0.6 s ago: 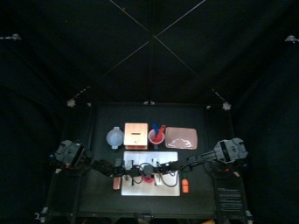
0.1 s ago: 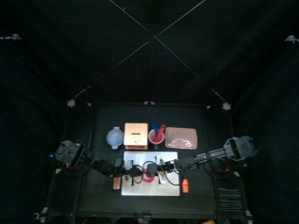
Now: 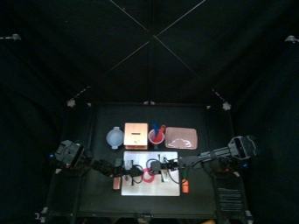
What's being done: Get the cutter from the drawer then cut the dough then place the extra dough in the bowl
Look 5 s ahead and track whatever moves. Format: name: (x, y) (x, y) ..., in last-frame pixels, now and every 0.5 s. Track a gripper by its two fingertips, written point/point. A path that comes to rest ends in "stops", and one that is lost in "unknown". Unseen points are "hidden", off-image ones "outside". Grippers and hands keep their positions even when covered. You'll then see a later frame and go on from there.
pink dough ring: (148, 175) (147, 174) (145, 174) (145, 173) (145, 173) (145, 173) (145, 173) (144, 171) (142, 163) (132, 145) (117, 136)
red dough cutter: (154, 171) (159, 171) (165, 170) (168, 170) stops
left gripper: (143, 174)/(143, 172) (143, 172)/(143, 170) (143, 170)/(142, 168) (142, 170)/(142, 167) (142, 173)/(142, 167) (141, 174)/(142, 168) (141, 172)/(142, 169) (141, 170)/(142, 168) (140, 162)/(140, 160) (130, 143)/(130, 142) (116, 134)/(115, 132)
right gripper: (149, 174)/(149, 168) (155, 173)/(154, 168) (160, 173)/(160, 168) (163, 173)/(163, 167) stops

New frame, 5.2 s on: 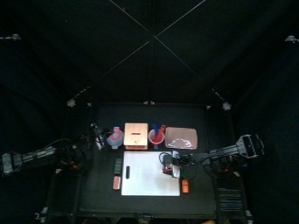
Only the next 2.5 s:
left gripper: (114, 133)/(113, 131) (114, 136)/(113, 134) (116, 140)/(115, 133) (117, 139)/(113, 131) (122, 140)/(115, 134) (127, 140)/(117, 137)

